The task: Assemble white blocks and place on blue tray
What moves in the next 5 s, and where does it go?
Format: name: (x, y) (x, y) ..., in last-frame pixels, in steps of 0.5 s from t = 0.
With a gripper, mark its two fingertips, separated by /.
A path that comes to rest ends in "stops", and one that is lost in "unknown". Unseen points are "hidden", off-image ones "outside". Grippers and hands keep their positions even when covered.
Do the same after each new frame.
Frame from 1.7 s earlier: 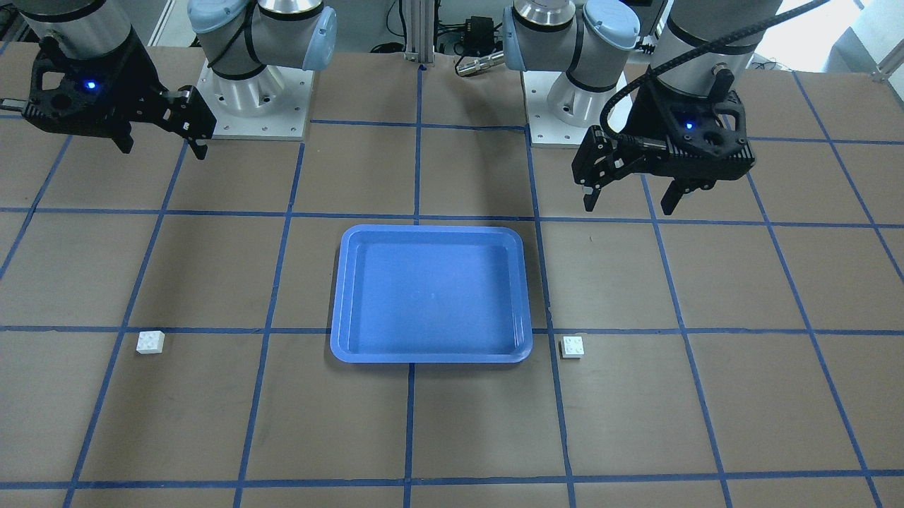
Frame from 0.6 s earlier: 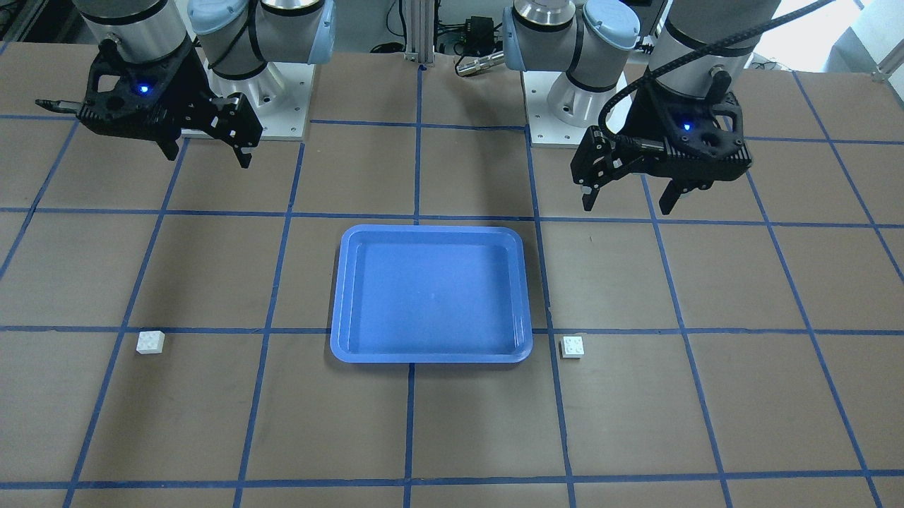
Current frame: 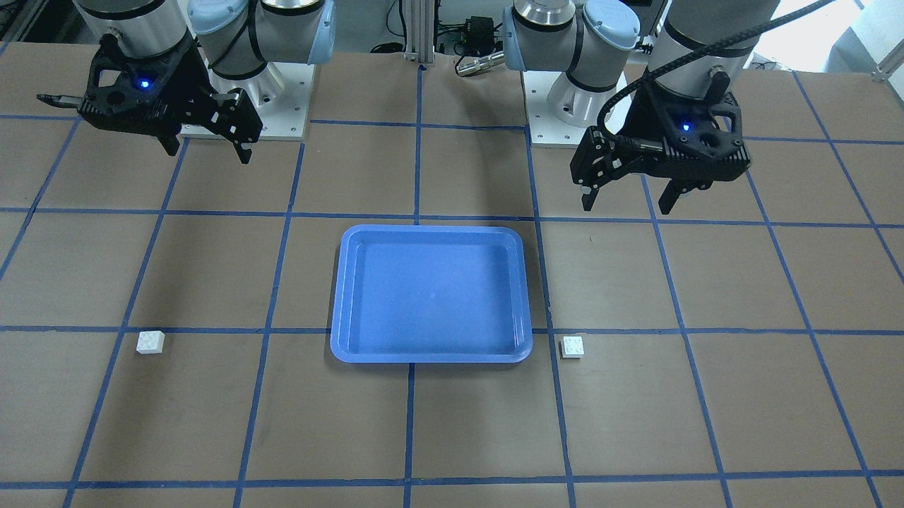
robot's left gripper: (658, 211)/(589, 205) (657, 211)/(588, 206) (656, 213)/(587, 208) (653, 215)/(585, 209) (653, 214)/(585, 208) (653, 213)/(585, 208) (653, 214)/(585, 208) (653, 234)/(586, 229) (629, 325)/(568, 321) (608, 355)/(552, 349) (596, 359)/(544, 350)
robot's right gripper: (245, 159)/(179, 152) (245, 158)/(179, 150) (246, 160)/(180, 153) (230, 174)/(163, 171) (166, 181)/(97, 199) (127, 205)/(66, 241) (104, 230)/(60, 277) (108, 252)/(74, 303) (116, 273)/(90, 327) (110, 302)/(90, 357) (114, 319)/(97, 373)

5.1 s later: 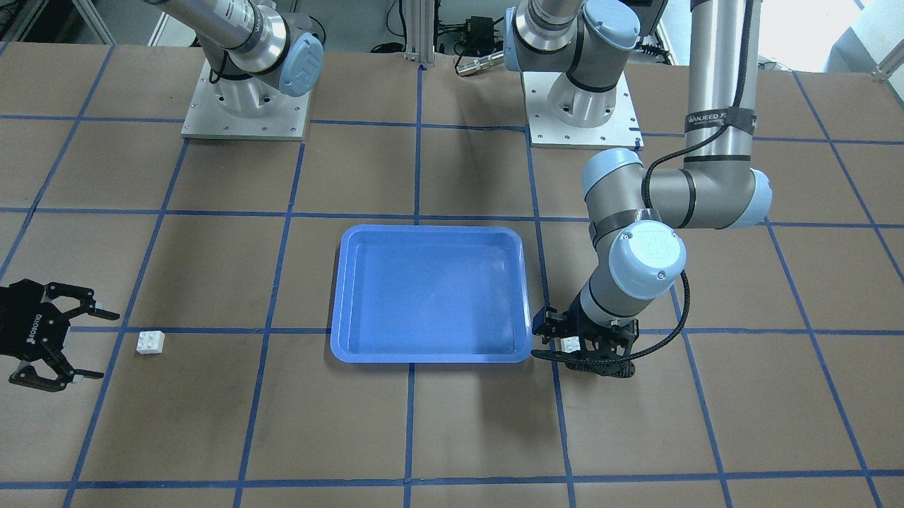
small white block: (150, 341) (150, 341) (150, 341) (150, 340) (151, 338) (162, 335) (196, 330) (231, 325) (273, 320) (338, 311) (365, 303)
small white block: (572, 346) (572, 347) (572, 348) (572, 349) (564, 345) (510, 325) hidden hidden hidden hidden (436, 291)
robot's left gripper: (595, 358)/(543, 349) (591, 360)/(543, 352) (590, 362)/(551, 357) (580, 362)/(558, 361) (577, 359)/(558, 358) (506, 329)/(486, 328) (454, 298)/(435, 298) (440, 295)/(422, 296) (440, 299)/(421, 300) (445, 301)/(418, 301) (480, 308)/(437, 309)
robot's right gripper: (118, 320)/(103, 374) (141, 311)/(131, 363) (152, 313)/(144, 359) (155, 321)/(150, 352) (154, 322)/(149, 350) (157, 327)/(154, 347) (160, 325)/(157, 345) (203, 320)/(200, 342) (277, 308)/(278, 329) (341, 302)/(342, 323) (371, 296)/(371, 315)

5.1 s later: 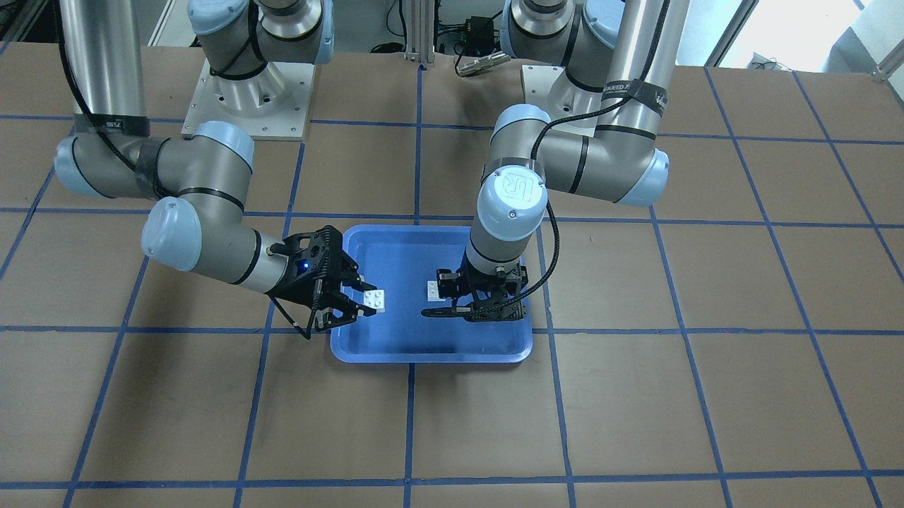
small white block: (373, 301) (390, 290) (405, 279) (408, 280) (411, 281) stops
robot's left gripper: (487, 308)/(447, 309) (478, 303)/(468, 302) (463, 302)/(463, 302) (457, 303)/(457, 303) (456, 305)/(455, 305) (454, 305)/(454, 305) (452, 304)/(452, 304) (448, 302)/(448, 302) stops
robot's right gripper: (376, 291)/(375, 310) (397, 279)/(395, 297) (408, 271)/(406, 288) (411, 271)/(409, 288) (413, 272)/(412, 289) (414, 275)/(413, 292) (415, 275)/(413, 292) stops

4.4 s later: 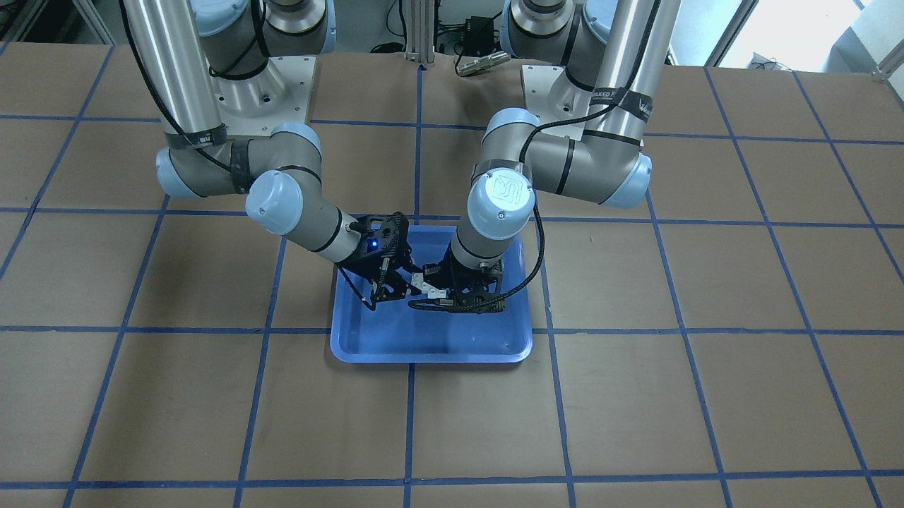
robot's left gripper: (447, 301)/(447, 301) (443, 299)/(443, 299) (439, 296)/(439, 296) (439, 296)/(438, 296) (437, 294)/(437, 294) stops
robot's right gripper: (421, 274)/(419, 291) (421, 274)/(418, 293) (420, 266)/(413, 302) (408, 260)/(392, 304) (380, 256)/(344, 292) (336, 255)/(283, 268) (279, 223)/(219, 221) (257, 196)/(196, 188) (240, 182)/(180, 166) (238, 179)/(180, 160) (239, 174)/(181, 156)

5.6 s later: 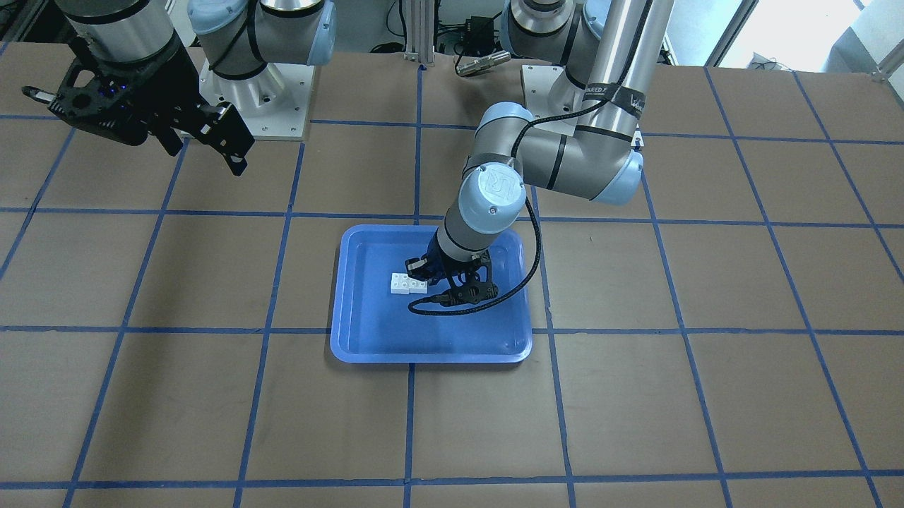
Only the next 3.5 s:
robot's left gripper: (428, 289)/(427, 289) (426, 288)/(426, 289) (426, 293)/(426, 293) (446, 300)/(446, 300) (519, 278)/(519, 277) (566, 224)/(559, 222) (632, 197)/(576, 190) (670, 185)/(598, 176)

